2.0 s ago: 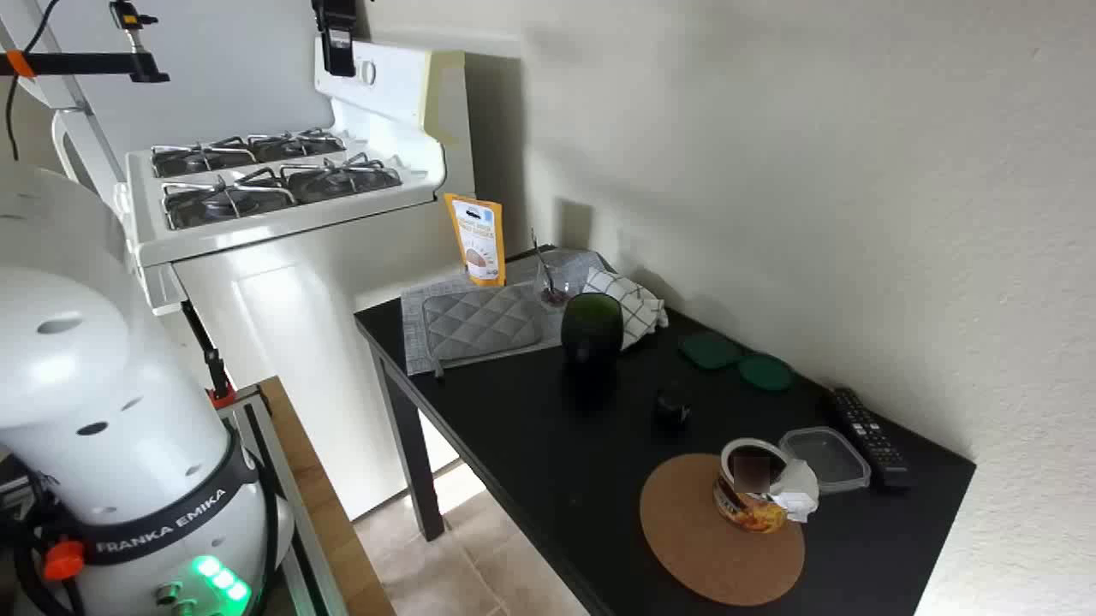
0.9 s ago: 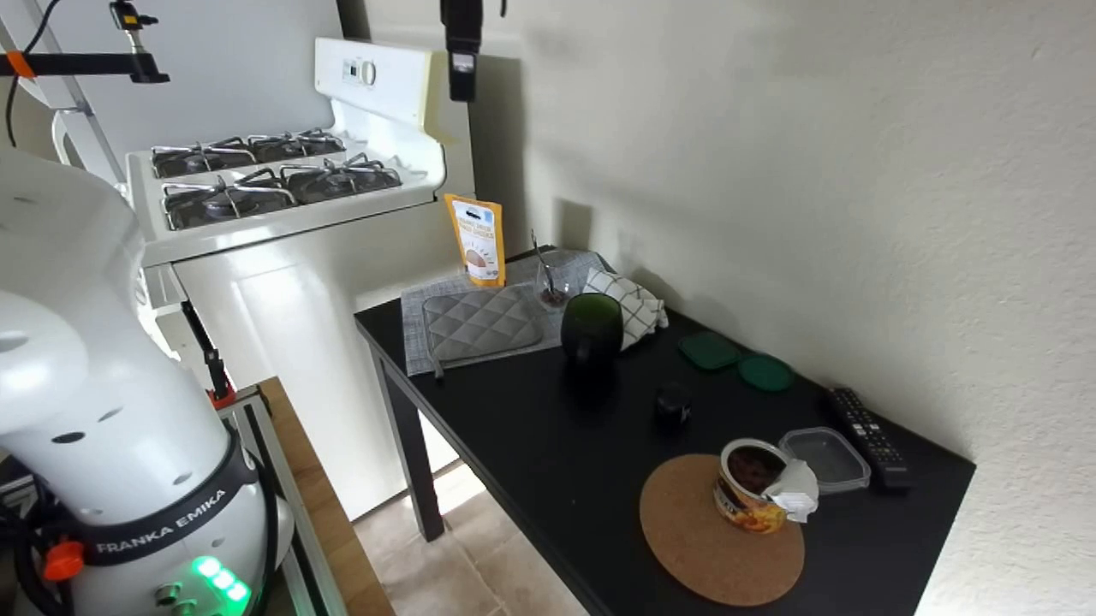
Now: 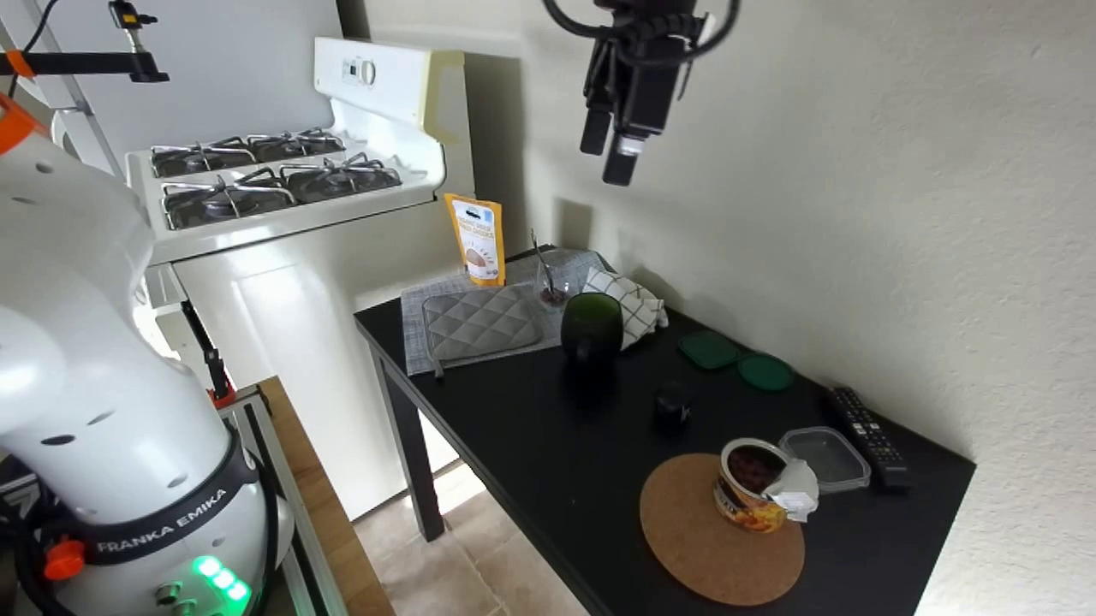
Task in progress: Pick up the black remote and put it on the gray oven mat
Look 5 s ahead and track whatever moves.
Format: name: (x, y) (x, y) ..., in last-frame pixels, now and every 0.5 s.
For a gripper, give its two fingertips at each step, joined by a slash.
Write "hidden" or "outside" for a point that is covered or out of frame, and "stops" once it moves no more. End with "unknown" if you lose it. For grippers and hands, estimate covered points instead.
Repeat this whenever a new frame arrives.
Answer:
gripper: (614, 184)/(591, 158) (755, 247)/(689, 193) (782, 249)/(712, 197) (822, 275)/(738, 249) (822, 389)/(750, 340) (830, 379)/(758, 333) (909, 359)/(822, 330) (940, 406)/(854, 379) (944, 424)/(858, 394) (935, 455)/(855, 424) (930, 447)/(854, 418)

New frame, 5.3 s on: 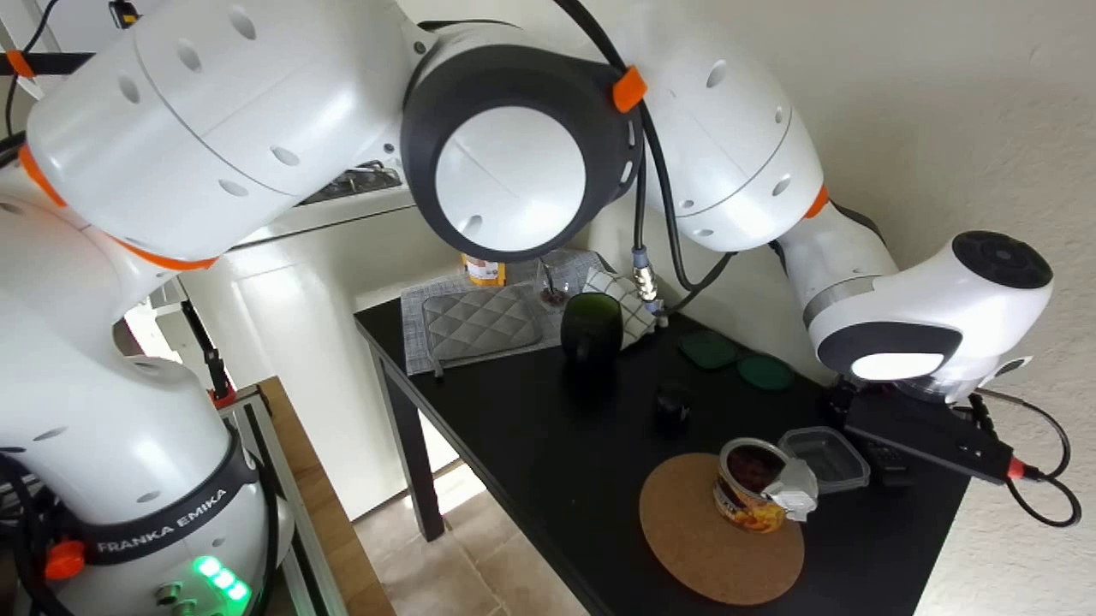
black remote control: (870, 438) (864, 438) (858, 438) (856, 407) (826, 376) (722, 347) (651, 336) (614, 332) (561, 318) (508, 303) (481, 300)
gripper: (918, 449)/(845, 424) (888, 447)/(834, 430) (865, 443)/(845, 437) (880, 425)/(859, 420) (820, 364)/(801, 364) (712, 337)/(694, 336) (653, 334)/(634, 333) (603, 330)/(585, 330) (512, 299)/(497, 302) (493, 283)/(479, 287) (485, 296)/(472, 298)

